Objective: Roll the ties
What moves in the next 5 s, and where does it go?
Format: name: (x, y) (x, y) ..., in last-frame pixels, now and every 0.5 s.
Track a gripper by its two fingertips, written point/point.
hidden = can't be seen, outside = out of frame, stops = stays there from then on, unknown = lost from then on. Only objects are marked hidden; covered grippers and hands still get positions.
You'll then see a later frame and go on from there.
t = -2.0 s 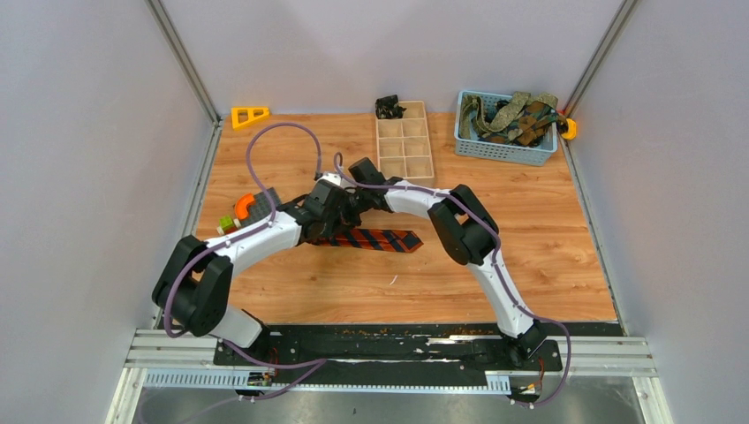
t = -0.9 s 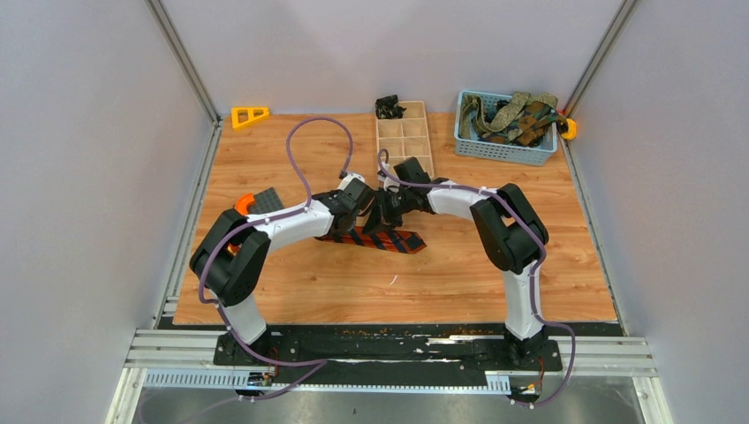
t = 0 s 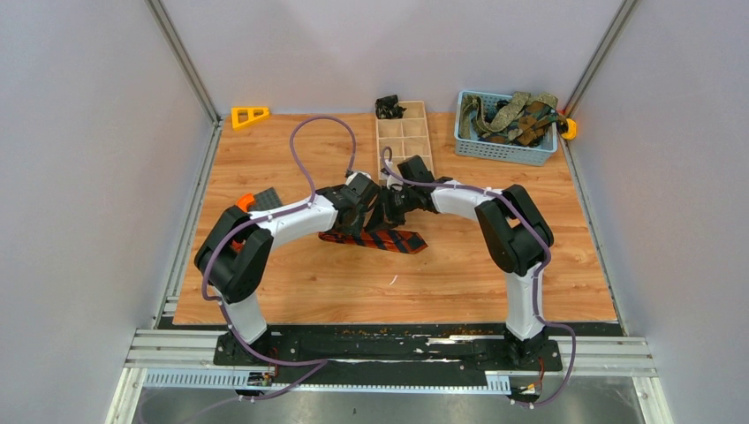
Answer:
robot's left gripper: (335, 224)/(352, 229) (336, 222)/(358, 227) (323, 213)/(350, 217) (290, 217)/(318, 216) (281, 227)/(306, 223) (288, 226)/(311, 222) (294, 226)/(317, 222) (307, 227)/(330, 225) (321, 229)/(340, 227) (328, 231)/(343, 229) (333, 231)/(344, 229)
robot's right gripper: (365, 231)/(366, 231) (365, 228)/(366, 229) (364, 227)/(365, 228) (355, 222)/(356, 223) (333, 218)/(334, 218) (334, 227)/(335, 227) (338, 228)/(339, 228) (346, 232)/(346, 233) stops

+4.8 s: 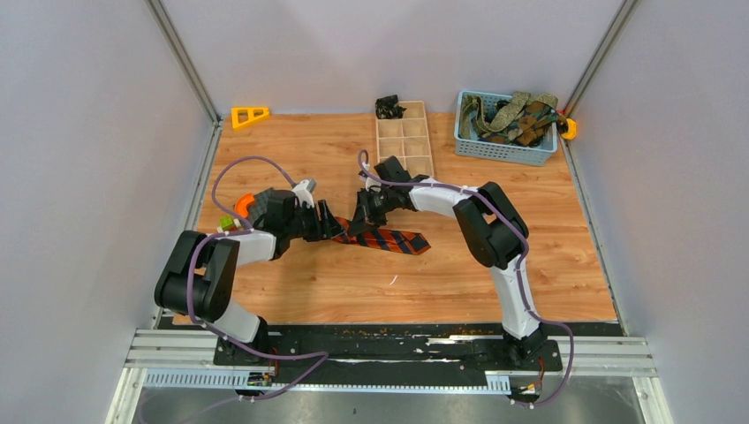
red and navy striped tie: (376, 237) (376, 236) (377, 235) (373, 235) (366, 235) (359, 236) (354, 236) (354, 235) (359, 235) stops
robot's left gripper: (331, 230)/(344, 229) (336, 230)/(343, 229) (334, 230)/(342, 229) (328, 232)/(337, 231) (324, 233)/(332, 232) (315, 232)/(325, 232) (313, 227)/(322, 228) (312, 226)/(322, 228) (314, 224)/(323, 227) (321, 224)/(329, 228) (327, 227)/(335, 231)
robot's right gripper: (350, 233)/(351, 233) (351, 232)/(351, 232) (351, 231)/(351, 232) (345, 231)/(346, 232) (339, 233)/(340, 233) (330, 237)/(331, 237) (347, 231)/(348, 231) (361, 224)/(368, 226) (375, 216)/(383, 218) (383, 211)/(391, 214) (385, 212)/(393, 215)

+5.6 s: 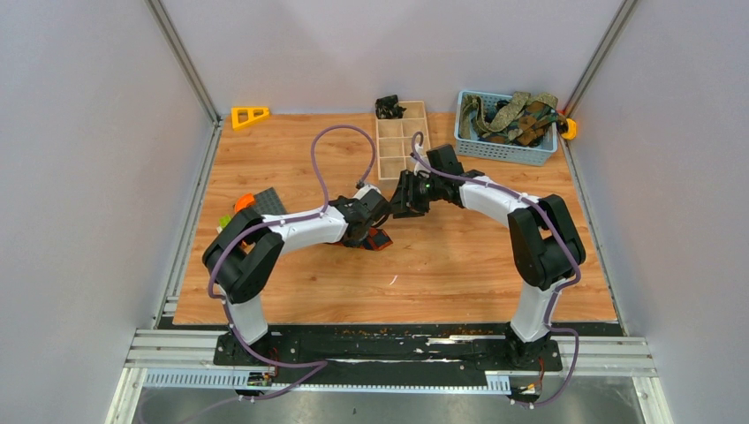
robot's left gripper: (331, 228)/(349, 236) (332, 218)/(357, 228) (301, 222)/(329, 226) (293, 228)/(319, 226) (299, 226)/(323, 223) (305, 225)/(329, 223) (311, 226)/(334, 224) (316, 228)/(338, 227) (322, 230)/(340, 229) (328, 229)/(339, 228) (327, 227)/(338, 228)
robot's right gripper: (385, 212)/(392, 215) (380, 213)/(388, 216) (354, 213)/(362, 215) (337, 222)/(342, 223) (337, 225)/(341, 226) (338, 229)/(341, 229) (339, 230)/(342, 231) (341, 231)/(344, 231) (344, 233)/(346, 233) (347, 235)/(349, 235) (352, 236)/(354, 236)

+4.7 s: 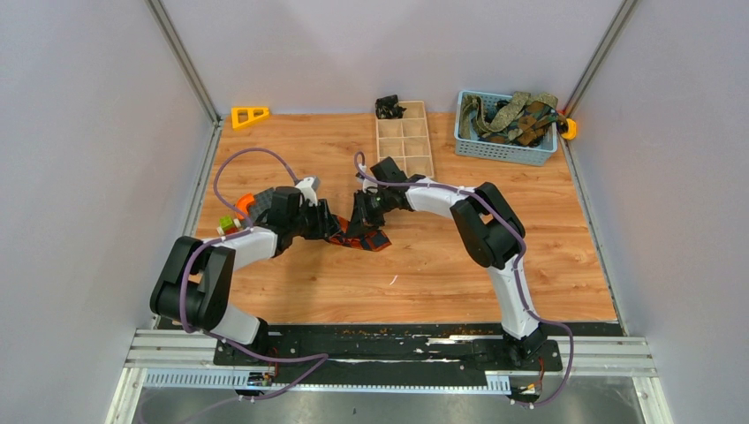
robot's left gripper: (328, 228)/(339, 228) (324, 226)/(335, 227) (318, 223)/(329, 225) (318, 218)/(329, 222) (323, 218)/(332, 223) (334, 221)/(343, 228) (341, 225)/(354, 236) (348, 225)/(366, 237) (340, 223)/(359, 231) (323, 229)/(336, 234) (326, 229)/(339, 232)
robot's right gripper: (348, 235)/(350, 236) (360, 235)/(362, 235) (372, 229)/(375, 229) (381, 226)/(385, 227) (391, 219)/(395, 220) (402, 209)/(406, 210) (405, 213)/(409, 214) (405, 213)/(409, 215) (392, 219)/(404, 224) (375, 229)/(389, 235) (359, 229)/(373, 235)

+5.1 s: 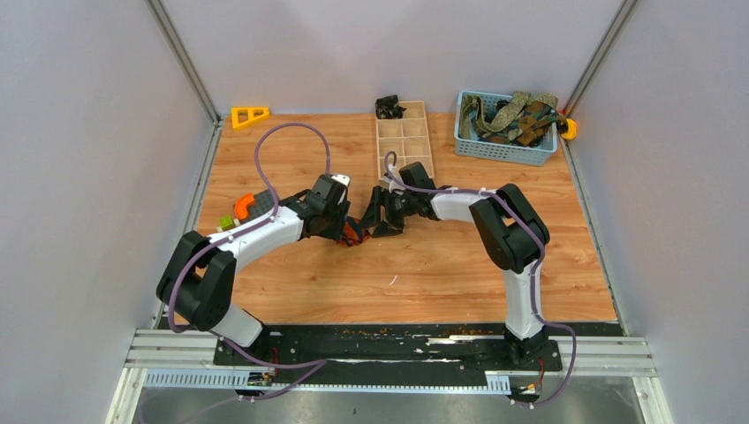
red and navy striped tie: (353, 232) (352, 232) (350, 232) (348, 232) (346, 228) (344, 217) (355, 189) (378, 149) (404, 116) (414, 140) (405, 154)
robot's left gripper: (326, 230)/(339, 233) (327, 232)/(339, 235) (327, 232)/(339, 235) (324, 232)/(340, 235) (313, 232)/(332, 236) (299, 230)/(320, 234) (282, 226)/(315, 233) (269, 227)/(304, 232) (262, 239)/(298, 241) stops
robot's right gripper: (357, 229)/(371, 235) (353, 231)/(364, 237) (351, 232)/(359, 235) (350, 232)/(356, 235) (351, 227)/(357, 230) (354, 215)/(359, 218) (363, 186)/(367, 190) (394, 135)/(398, 139) (417, 115)/(422, 120) (423, 138)/(428, 143) (415, 154)/(420, 157)

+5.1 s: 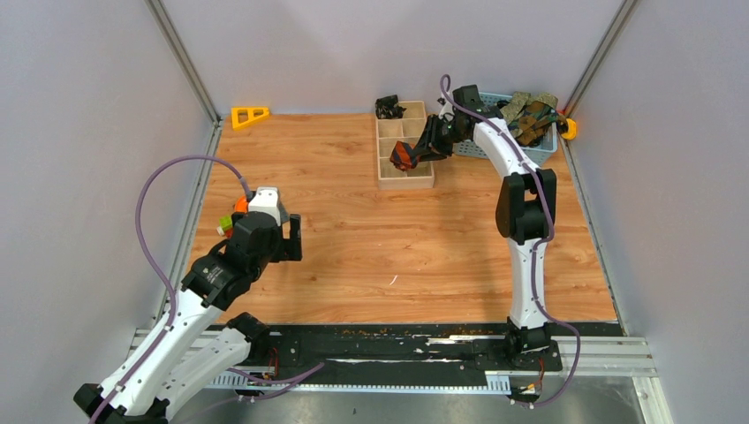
robot's right gripper: (414, 156)/(419, 159) (415, 161)/(421, 164) (406, 165)/(412, 167) (403, 167)/(409, 169) (399, 162)/(416, 167) (388, 146)/(395, 146) (387, 158)/(388, 158) (389, 163)/(390, 163) (388, 167)/(389, 167) (385, 167)/(386, 167) (367, 141)/(384, 136)

